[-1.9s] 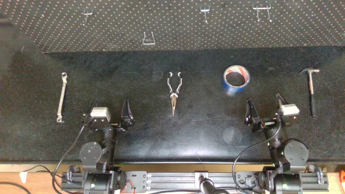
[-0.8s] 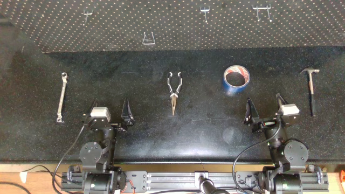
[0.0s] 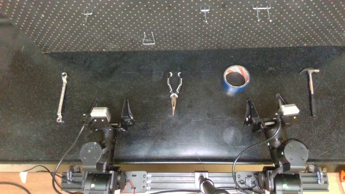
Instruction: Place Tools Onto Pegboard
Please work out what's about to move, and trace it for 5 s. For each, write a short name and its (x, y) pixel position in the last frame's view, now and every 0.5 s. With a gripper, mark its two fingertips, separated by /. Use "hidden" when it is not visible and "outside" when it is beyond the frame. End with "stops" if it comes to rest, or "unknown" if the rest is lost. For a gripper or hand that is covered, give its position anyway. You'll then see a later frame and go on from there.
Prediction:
silver wrench: (62, 98) (62, 98) (62, 98) (62, 98) (40, 85) (65, 68) (91, 50) (86, 50) (91, 46) (96, 30) (96, 30)
robot's left gripper: (99, 99)/(126, 98) (78, 105)/(108, 105) (43, 112)/(68, 109) (53, 102)/(76, 101) (45, 92)/(45, 92) (96, 75)/(97, 75) (92, 61)/(93, 61) (89, 60)/(89, 60) (93, 56)/(94, 56) (83, 83)/(110, 79) (155, 95)/(181, 92)

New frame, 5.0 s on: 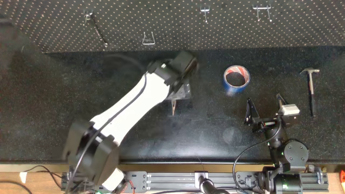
needle-nose pliers: (174, 92) (174, 92) (174, 92) (174, 92) (174, 92) (174, 92) (173, 93) (152, 71) hidden hidden hidden
robot's left gripper: (155, 95)/(181, 92) (164, 85)/(188, 82) (162, 83)/(186, 81) (162, 83)/(186, 81) (165, 82)/(183, 81) (167, 82)/(181, 81) (167, 83)/(180, 82) (145, 66)/(161, 64) (140, 25)/(157, 26) (137, 23)/(153, 23) (139, 28)/(155, 28)

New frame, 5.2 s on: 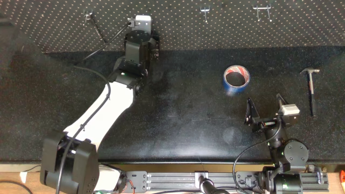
blue tape roll: (236, 79) (236, 79) (236, 79) (236, 79) (236, 79) (236, 79) (229, 66) (216, 44) (204, 23) (203, 19) (204, 20)
robot's left gripper: (139, 32)/(154, 33) (102, 48)/(132, 47) (99, 94)/(126, 95) (101, 98)/(129, 99) stops
robot's right gripper: (249, 96)/(276, 93) (249, 96)/(276, 93) (249, 96)/(276, 93) (249, 96)/(276, 93) (250, 95)/(276, 93) (217, 66)/(242, 70) (227, 76)/(231, 76) (201, 30)/(202, 30) (191, 16)/(194, 16) (243, 82)/(272, 82) (307, 99)/(334, 102)

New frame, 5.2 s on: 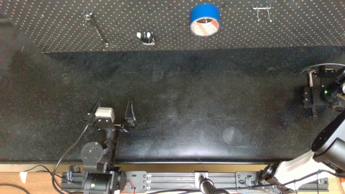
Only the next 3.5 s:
small claw hammer: (311, 89) (313, 89) (292, 37) (264, 34) (261, 26) (260, 23) stops
robot's right gripper: (304, 100)/(329, 102) (314, 98)/(315, 98) (289, 46)/(291, 46) (263, 45)/(264, 45) (247, 50)/(274, 46) (251, 86)/(281, 80) (257, 94)/(286, 93) (243, 99)/(271, 91)

